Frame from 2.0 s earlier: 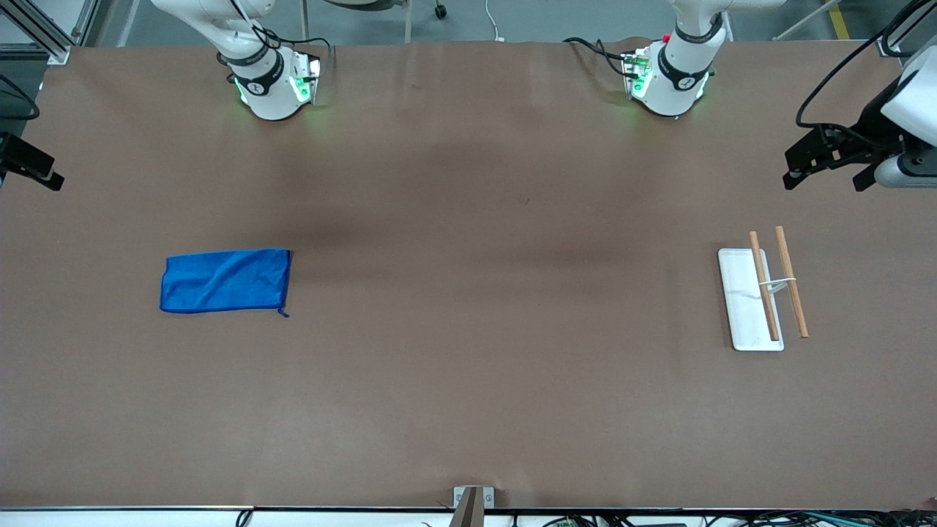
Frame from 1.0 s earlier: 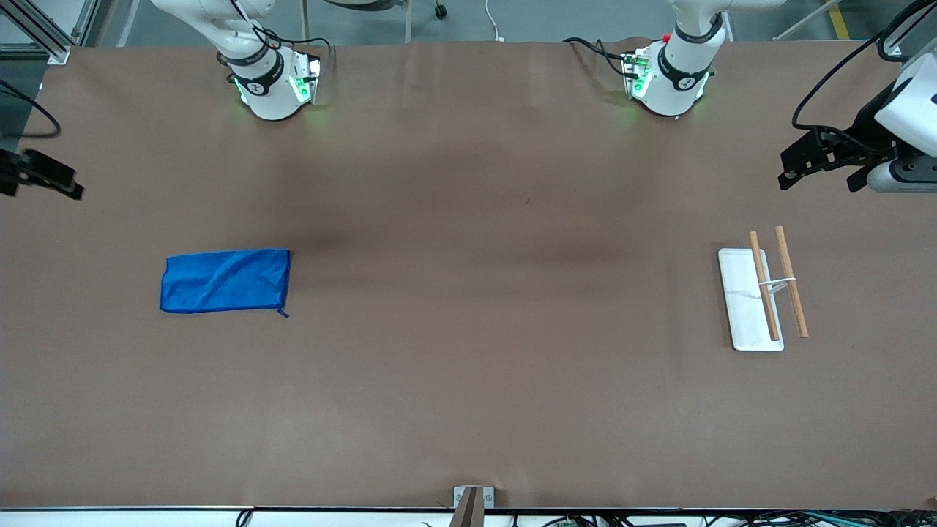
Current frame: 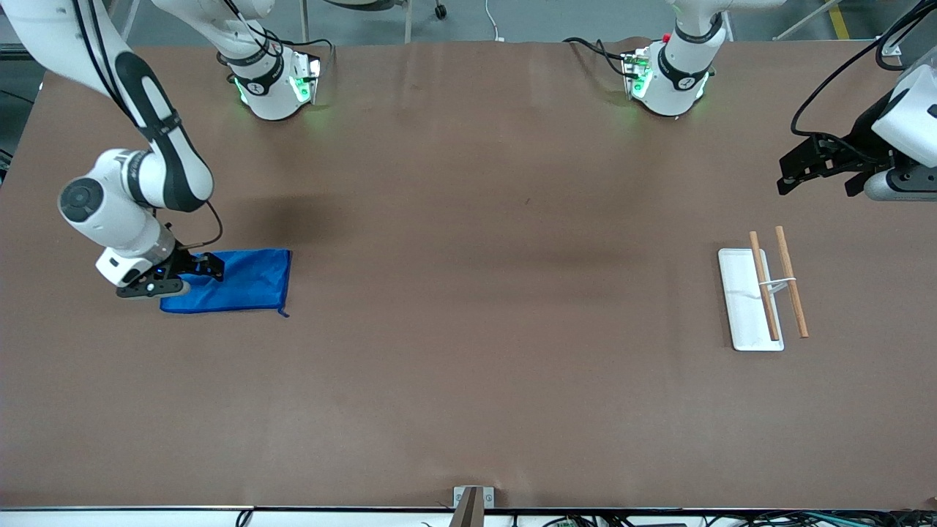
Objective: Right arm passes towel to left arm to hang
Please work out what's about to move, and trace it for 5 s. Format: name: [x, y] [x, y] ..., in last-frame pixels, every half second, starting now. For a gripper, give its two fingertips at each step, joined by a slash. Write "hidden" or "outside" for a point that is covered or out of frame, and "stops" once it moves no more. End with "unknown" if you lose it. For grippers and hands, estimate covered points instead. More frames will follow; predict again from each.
blue towel: [225, 281] [225, 281] [227, 282] [226, 276] [252, 262] [317, 246] [403, 219] [478, 180] [510, 157] stops
robot's left gripper: [782, 190]/[844, 191] [781, 190]/[843, 191] [780, 190]/[842, 191] [772, 196]/[833, 198] [757, 208]/[817, 213] [684, 169]/[734, 187] [608, 139]/[639, 167] [559, 140]/[572, 164] [532, 144]/[540, 163] [532, 147]/[533, 164] [517, 153]/[520, 169]
robot's right gripper: [178, 281]/[217, 277] [194, 282]/[228, 278] [208, 281]/[222, 280] [210, 270]/[211, 270] [215, 252]/[216, 252] [303, 239]/[304, 239] [396, 213]/[397, 212] [476, 167]/[476, 166] [503, 146]/[504, 146] [511, 141]/[511, 141] [511, 142]/[511, 141]

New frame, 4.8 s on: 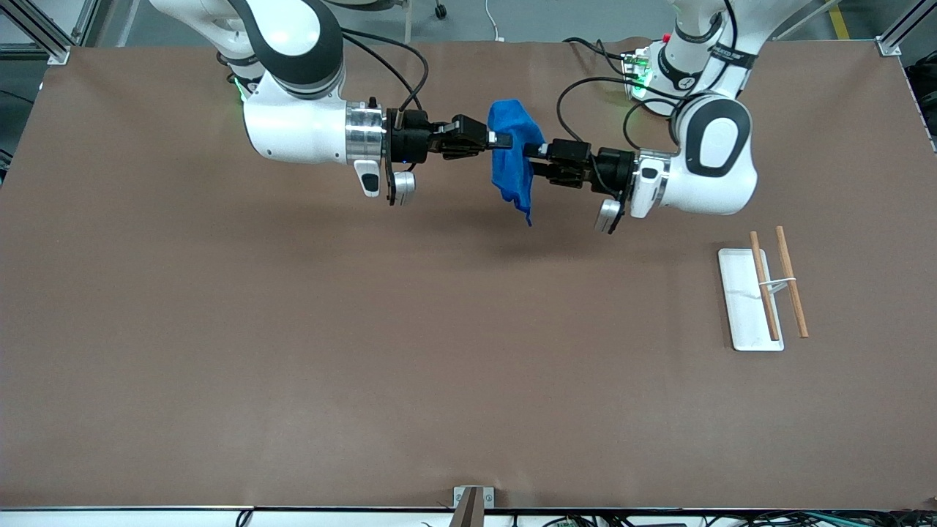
blue towel: [514, 152] [508, 155] [510, 161] [511, 167] [511, 198] [564, 228] [680, 240] [769, 260] [804, 272] [784, 276] [767, 277]
robot's left gripper: [525, 150]/[527, 166] [512, 160]/[513, 173] [514, 175]/[514, 176] [518, 182]/[518, 183] [526, 197]/[527, 198] [584, 208]/[584, 208] [693, 218]/[694, 218] [811, 240]/[811, 240] [860, 249]/[861, 250] [863, 248]/[873, 250] [874, 244]/[917, 253]
robot's right gripper: [511, 142]/[511, 141] [511, 141]/[512, 141] [511, 141]/[512, 141] [511, 142]/[512, 141] [484, 170]/[493, 162] [384, 221]/[415, 206] [230, 266]/[275, 263] [88, 229]/[138, 232] [16, 171]/[76, 176] [5, 168]/[65, 177] outside/[59, 184]

